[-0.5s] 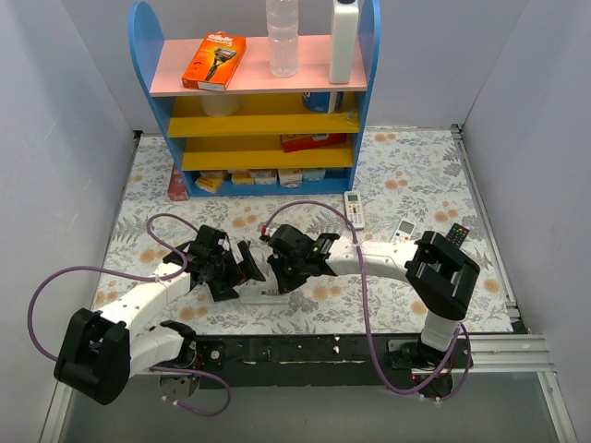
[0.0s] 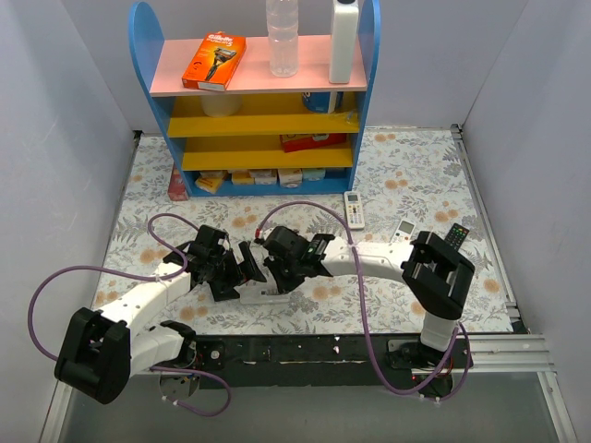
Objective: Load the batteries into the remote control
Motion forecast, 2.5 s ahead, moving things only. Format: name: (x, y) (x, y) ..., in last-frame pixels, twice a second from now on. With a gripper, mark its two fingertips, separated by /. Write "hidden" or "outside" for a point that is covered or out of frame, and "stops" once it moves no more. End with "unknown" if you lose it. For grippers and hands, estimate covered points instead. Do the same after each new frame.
robot's left gripper: (239, 295)/(265, 279) (236, 293)/(262, 277) (225, 272)/(250, 252) (171, 215)/(198, 194) (126, 205)/(155, 185) (115, 205)/(144, 183)
robot's right gripper: (280, 290)/(281, 289) (279, 289)/(282, 286) (300, 241)/(313, 234) (380, 194)/(415, 195) (416, 190)/(455, 195) (424, 189)/(463, 195)

